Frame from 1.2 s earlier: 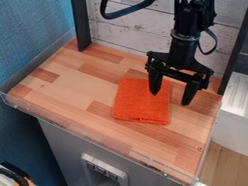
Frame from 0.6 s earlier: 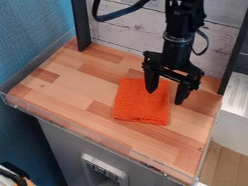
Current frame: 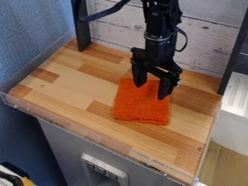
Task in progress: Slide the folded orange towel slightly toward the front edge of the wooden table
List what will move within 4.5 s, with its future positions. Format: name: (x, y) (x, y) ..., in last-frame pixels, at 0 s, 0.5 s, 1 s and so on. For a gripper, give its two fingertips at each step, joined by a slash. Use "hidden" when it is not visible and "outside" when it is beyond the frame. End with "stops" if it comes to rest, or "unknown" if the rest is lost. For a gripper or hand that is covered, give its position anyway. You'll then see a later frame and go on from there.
folded orange towel: (142, 101) (142, 101) (142, 101) (141, 103) (139, 105) (137, 108) (135, 113) stops
black robot gripper: (139, 87)/(160, 99) (141, 93)/(150, 98) (142, 100)/(145, 101) (140, 104)/(144, 106) (139, 108)/(142, 109) (136, 110)/(141, 112) (115, 101)/(128, 105) (76, 77)/(99, 83) (59, 64)/(80, 70) (47, 54)/(68, 61)

